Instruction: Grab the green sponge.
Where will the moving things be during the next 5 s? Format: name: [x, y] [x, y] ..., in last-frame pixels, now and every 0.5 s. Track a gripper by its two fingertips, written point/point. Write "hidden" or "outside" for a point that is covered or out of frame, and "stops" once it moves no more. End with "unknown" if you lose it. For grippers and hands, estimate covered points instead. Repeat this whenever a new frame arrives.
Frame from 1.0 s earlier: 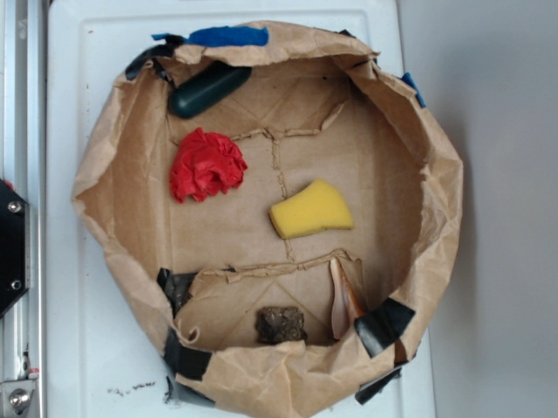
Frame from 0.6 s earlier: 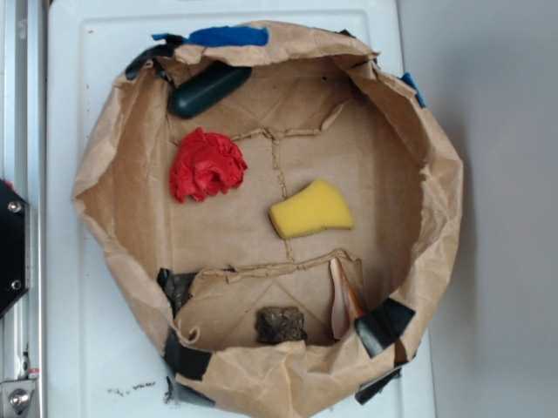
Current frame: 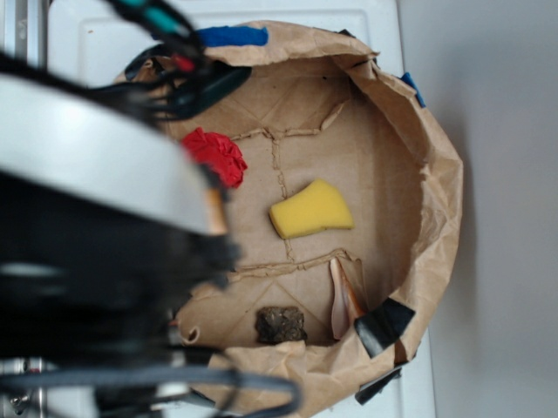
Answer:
black robot gripper: [161, 335]/[161, 183] [245, 303]/[249, 161] [262, 296]/[266, 157] [271, 269]/[273, 146] [280, 242]/[280, 135] [281, 235]/[279, 133] [276, 240]/[272, 136] [276, 245]/[269, 140] [295, 251]/[281, 146] [317, 251]/[305, 154] [333, 250]/[319, 160]

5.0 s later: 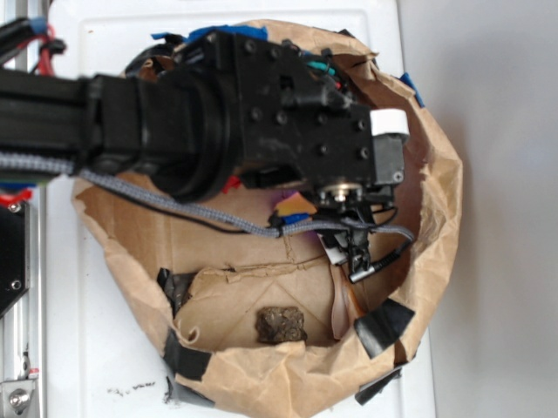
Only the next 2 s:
black robot gripper: [333, 250]/[319, 160] [322, 258]/[320, 169] [326, 254]/[321, 170] [333, 250]/[323, 174] [337, 248]/[325, 179]

